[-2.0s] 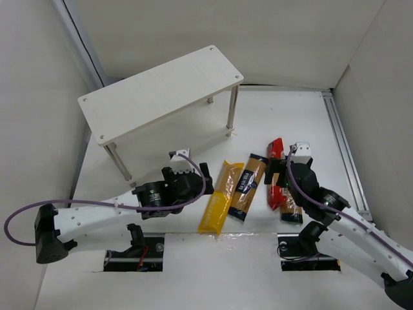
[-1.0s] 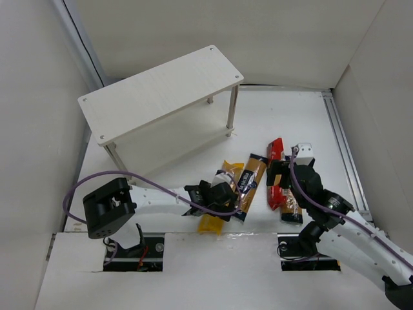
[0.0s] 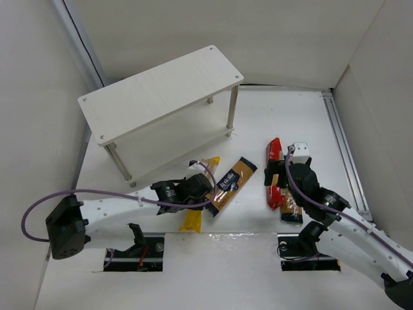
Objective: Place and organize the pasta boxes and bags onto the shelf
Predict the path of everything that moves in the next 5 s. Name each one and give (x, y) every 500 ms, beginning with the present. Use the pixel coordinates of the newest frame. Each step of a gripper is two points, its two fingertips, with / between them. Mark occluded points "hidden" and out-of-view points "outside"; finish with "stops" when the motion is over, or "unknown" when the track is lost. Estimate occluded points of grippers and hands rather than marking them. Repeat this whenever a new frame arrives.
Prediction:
yellow spaghetti bag: (200, 194) (193, 191) (174, 160) (157, 142) (150, 141) (152, 144) stops
dark blue spaghetti bag: (230, 186) (228, 185) (224, 183) (224, 183) (224, 183) (224, 183) (224, 183) (225, 183) (225, 178) (202, 161) (181, 136)
robot's left gripper: (197, 200)/(203, 201) (191, 197)/(198, 197) (175, 168)/(180, 165) (153, 145)/(157, 141) (151, 153)/(166, 141) (207, 159)/(228, 168) (214, 170)/(231, 183) (219, 179)/(235, 192) (224, 178)/(229, 179) (214, 159)/(219, 159) (181, 135)/(185, 133)
robot's right gripper: (265, 170)/(287, 168) (259, 170)/(281, 167) (254, 170)/(275, 166) (253, 170)/(275, 167) (253, 171)/(274, 167) (258, 174)/(280, 172) (267, 172)/(288, 172) (269, 172)/(291, 172) (270, 172)/(292, 172) (268, 173)/(290, 173) (266, 166)/(288, 165)

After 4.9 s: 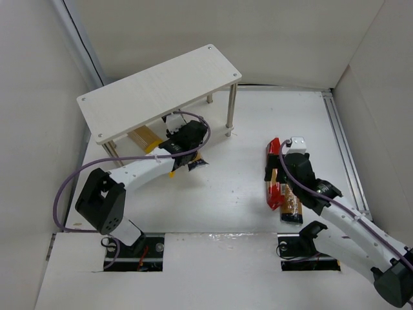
dark blue spaghetti bag: (182, 138) (175, 127) stops
red spaghetti bag: (276, 174) (276, 174) (276, 174) (274, 174) (271, 171) (266, 117) (231, 54) (147, 78) (137, 89) (145, 102) (145, 103)
robot's left gripper: (184, 137)/(188, 135) (172, 130)/(185, 119) (194, 142)/(211, 136) (194, 158)/(213, 156) (182, 162)/(201, 158) (184, 178)/(202, 177) (188, 180)/(206, 182) (189, 185)/(206, 187) stops
robot's right gripper: (266, 168)/(288, 167) (267, 161)/(290, 160) (263, 174)/(285, 174) (263, 179)/(280, 179) (268, 177)/(271, 177) (262, 136)/(267, 135) (228, 68)/(232, 65) (146, 94)/(149, 91) (129, 94)/(136, 90) (143, 79)/(160, 72) (253, 69)/(279, 68)

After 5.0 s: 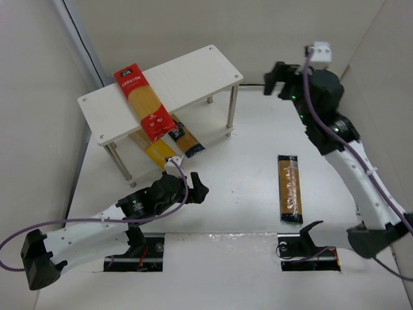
dark blue spaghetti bag: (290, 189) (290, 189) (290, 189) (290, 185) (287, 132) (219, 71) (190, 69) (175, 64) (175, 79) stops
robot's left gripper: (189, 186)/(207, 188) (198, 181)/(219, 186) (200, 179)/(222, 185) (204, 159)/(228, 166) (197, 170)/(219, 178) (196, 176)/(217, 184) (198, 178)/(218, 186) (197, 180)/(217, 188) (197, 181)/(217, 189) (193, 182)/(214, 189) (195, 175)/(217, 179)
robot's right gripper: (264, 74)/(290, 74) (287, 161)/(309, 164) (279, 179)/(300, 181) (286, 178)/(290, 178) (281, 127)/(286, 126) (214, 67)/(218, 64) (184, 63)/(187, 60) (166, 56)/(170, 53) (158, 61)/(174, 51) (197, 50)/(217, 39) (263, 142)/(286, 139)

